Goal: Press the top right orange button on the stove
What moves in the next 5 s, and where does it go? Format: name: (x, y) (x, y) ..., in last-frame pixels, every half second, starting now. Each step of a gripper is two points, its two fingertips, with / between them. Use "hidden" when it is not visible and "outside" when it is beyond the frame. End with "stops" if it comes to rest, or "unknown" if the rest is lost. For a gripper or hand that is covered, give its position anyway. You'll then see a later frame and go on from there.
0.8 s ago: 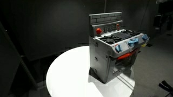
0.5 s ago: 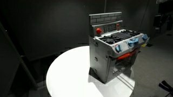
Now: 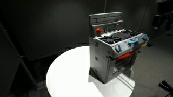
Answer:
black robot gripper: (156, 32)/(168, 30) (155, 32)/(166, 29) (154, 31)/(165, 29) (149, 27)/(160, 25) (137, 24)/(147, 22) (128, 24)/(138, 22) (120, 24)/(130, 23) (119, 25)/(128, 23) (119, 25)/(128, 23) (119, 25)/(129, 23) (120, 25)/(129, 24)

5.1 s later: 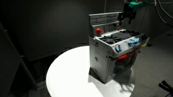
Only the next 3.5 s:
black robot gripper: (120, 25)/(129, 24) (120, 26)/(129, 24) (119, 26)/(129, 25) (119, 26)/(128, 25) (120, 26)/(129, 25) (127, 27)/(137, 26) (138, 27)/(149, 25) (148, 29)/(160, 27)

